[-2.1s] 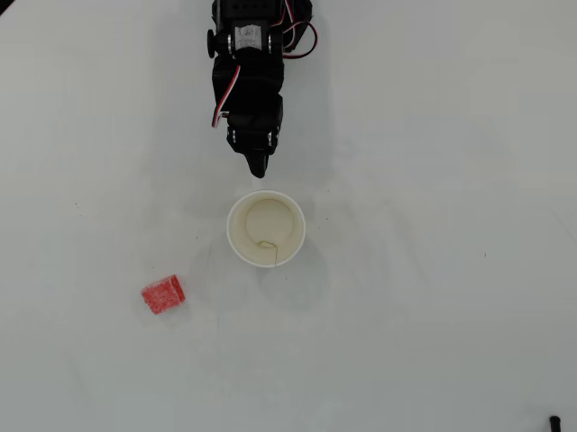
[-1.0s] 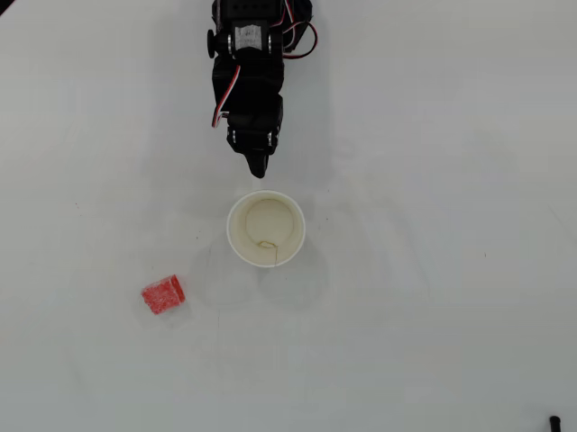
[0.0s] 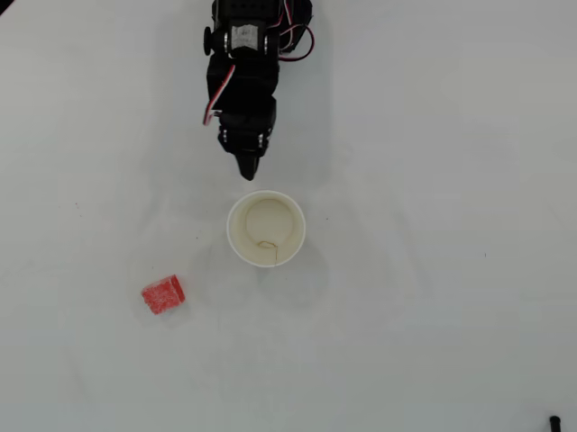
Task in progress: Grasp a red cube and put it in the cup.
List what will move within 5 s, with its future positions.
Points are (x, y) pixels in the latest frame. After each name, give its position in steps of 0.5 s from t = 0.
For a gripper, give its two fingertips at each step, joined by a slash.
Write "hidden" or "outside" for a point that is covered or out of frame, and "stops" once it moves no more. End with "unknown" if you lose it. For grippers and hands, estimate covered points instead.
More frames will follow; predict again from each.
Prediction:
black robot gripper: (248, 176)/(250, 179) (188, 189)/(192, 193) (188, 202)/(196, 206) (161, 220)/(169, 226) (149, 248)/(181, 266) (158, 262)/(220, 287) (139, 279)/(201, 305) (132, 286)/(193, 311) (128, 277)/(188, 303) (133, 277)/(194, 301) (142, 283)/(203, 305)

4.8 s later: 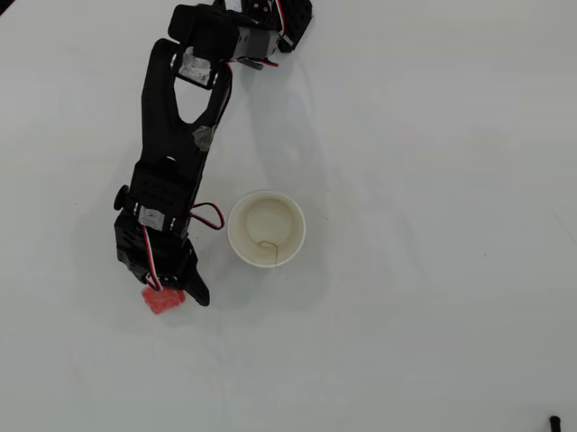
red cube: (163, 294) (163, 294) (163, 294) (163, 294) (163, 294) (155, 294) (142, 287) (141, 283) (190, 263) (202, 256) (216, 252)
black robot gripper: (144, 283)/(206, 304) (139, 285)/(200, 306) (134, 286)/(195, 308) (130, 289)/(190, 310) (129, 291)/(190, 311) (126, 290)/(181, 309) (123, 288)/(162, 303) (124, 284)/(159, 299) (171, 269)/(210, 281) (182, 267)/(223, 278) (197, 265)/(238, 274)

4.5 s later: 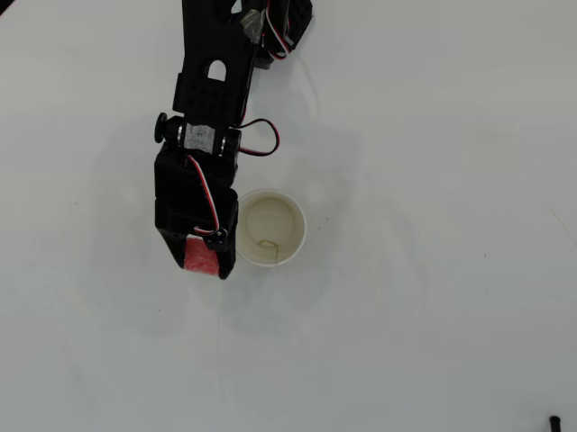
red cube: (202, 256) (216, 252) (231, 248) (254, 235) (268, 225) stops
black robot gripper: (182, 267)/(223, 278) (197, 265)/(238, 274) (211, 263)/(253, 269) (235, 252)/(278, 254) (246, 244)/(295, 244) (244, 240)/(301, 242) (219, 224)/(260, 235) (198, 199)/(208, 209) (220, 186)/(220, 188) (244, 183)/(246, 185) (259, 183)/(261, 185)

